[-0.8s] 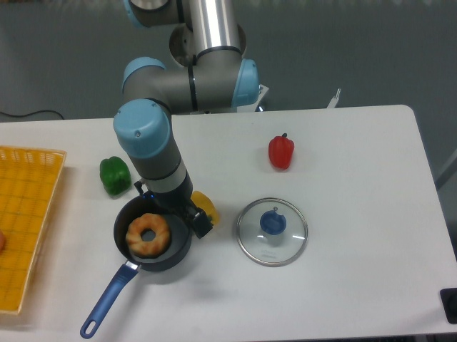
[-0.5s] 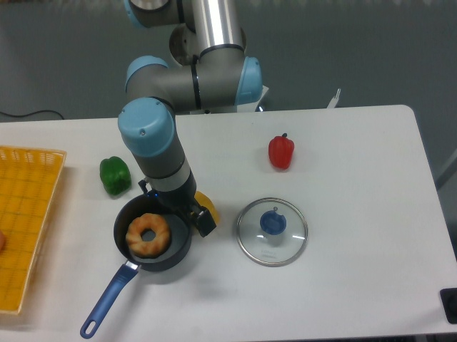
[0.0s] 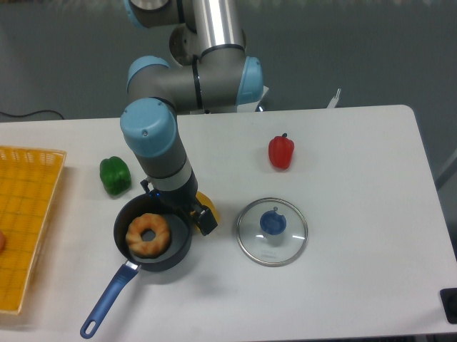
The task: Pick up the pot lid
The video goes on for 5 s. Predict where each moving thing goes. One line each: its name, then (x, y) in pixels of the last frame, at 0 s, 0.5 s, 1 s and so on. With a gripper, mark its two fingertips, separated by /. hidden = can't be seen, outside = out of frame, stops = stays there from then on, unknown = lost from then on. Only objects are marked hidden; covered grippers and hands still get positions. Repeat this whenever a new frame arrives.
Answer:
gripper: (206, 232)/(178, 207) (216, 228)/(188, 204) (249, 224)/(221, 199) (280, 216)/(246, 198) (297, 227)/(261, 209) (298, 228)/(265, 210) (298, 229)/(265, 211) (294, 234)/(262, 216) stops

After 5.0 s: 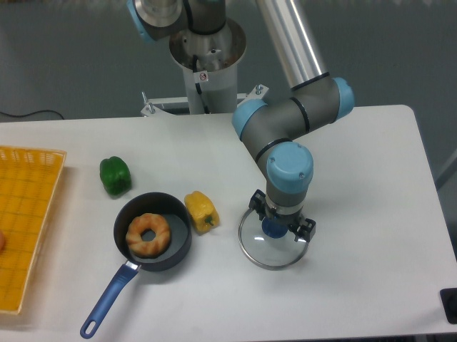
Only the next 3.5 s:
glass pot lid with blue knob: (273, 235) (273, 235) (273, 235) (275, 234) (275, 232) (273, 226) (270, 220) (269, 217)
gripper: (296, 237)/(264, 218) (294, 238)/(262, 218) (291, 236)/(261, 217) (285, 233)/(266, 221) (287, 231)/(269, 220) (276, 221)/(260, 207) (277, 216)/(261, 201) (279, 213)/(264, 199)

